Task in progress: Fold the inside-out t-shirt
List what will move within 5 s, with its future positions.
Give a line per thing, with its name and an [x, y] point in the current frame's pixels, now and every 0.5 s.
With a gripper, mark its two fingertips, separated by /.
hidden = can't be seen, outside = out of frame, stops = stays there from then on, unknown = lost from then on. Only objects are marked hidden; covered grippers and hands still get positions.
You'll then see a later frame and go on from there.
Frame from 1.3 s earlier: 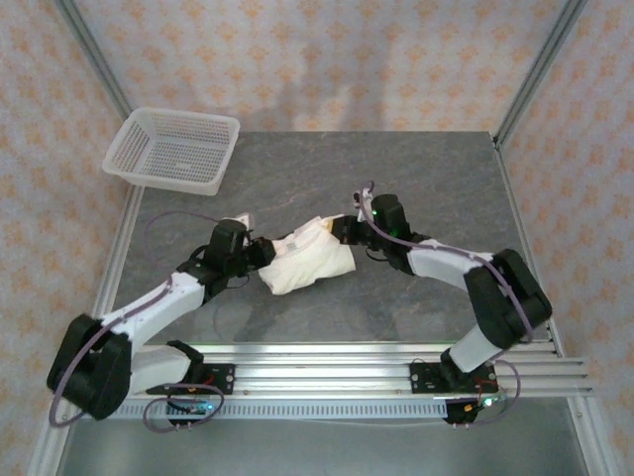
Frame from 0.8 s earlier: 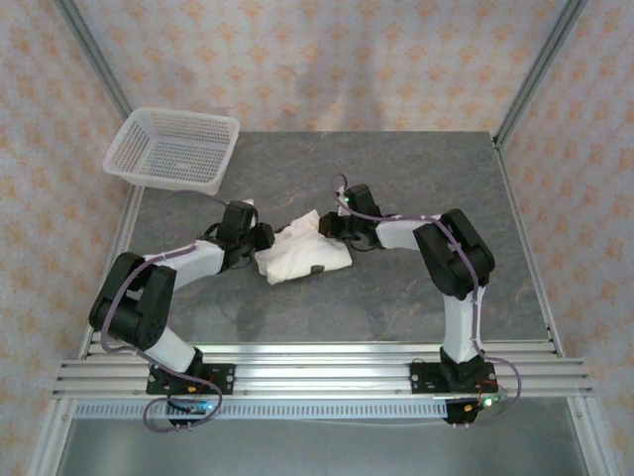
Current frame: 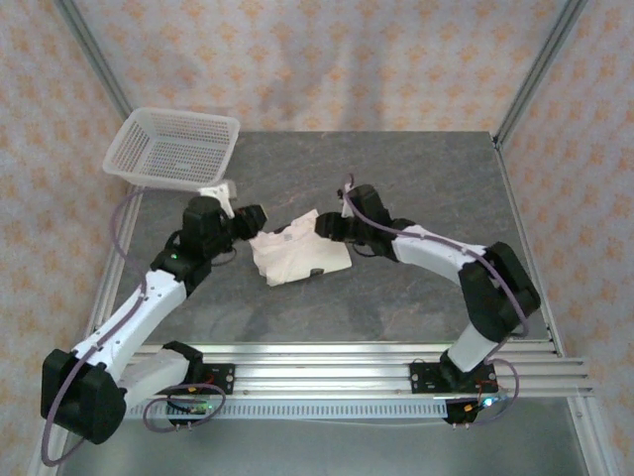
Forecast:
white t-shirt: [301, 250] [302, 249] [304, 248] [304, 246] [304, 246] [369, 232] [405, 229] [410, 227] [420, 204] [433, 176] [447, 148]
robot's left gripper: [256, 212]/[263, 210] [278, 255]/[286, 251] [268, 225]/[282, 219] [259, 217]/[279, 207] [244, 252]/[268, 234] [330, 235]/[353, 223] [359, 222]/[385, 211] [291, 204]/[321, 204] [254, 251]/[285, 261] [254, 258]/[287, 266] [238, 252]/[274, 256]
robot's right gripper: [318, 224]/[328, 226] [319, 242]/[329, 245] [318, 212]/[331, 216] [330, 216]/[344, 221] [364, 240]/[383, 253] [381, 239]/[399, 255] [423, 242]/[428, 267] [406, 229]/[405, 252] [418, 198]/[413, 215] [451, 163]/[445, 177] [452, 149]/[445, 170]

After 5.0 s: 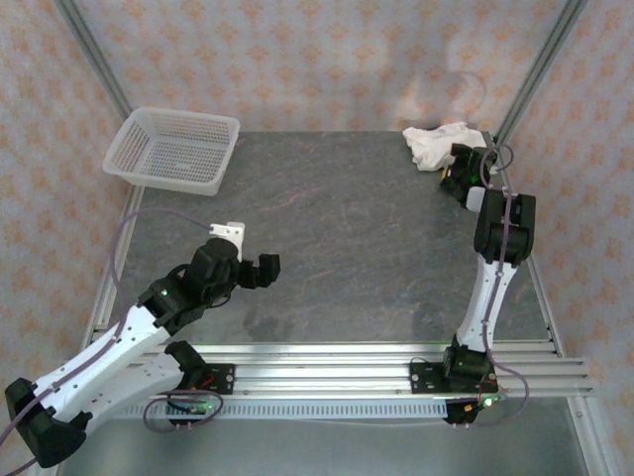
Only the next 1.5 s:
robot's left gripper: [238, 252]/[275, 256] [172, 250]/[212, 240] [174, 243]/[210, 236] [187, 227]/[221, 222]
robot's right gripper: [452, 148]/[445, 169] [466, 174]/[484, 198] [436, 227]/[466, 238] [432, 215]/[464, 225]

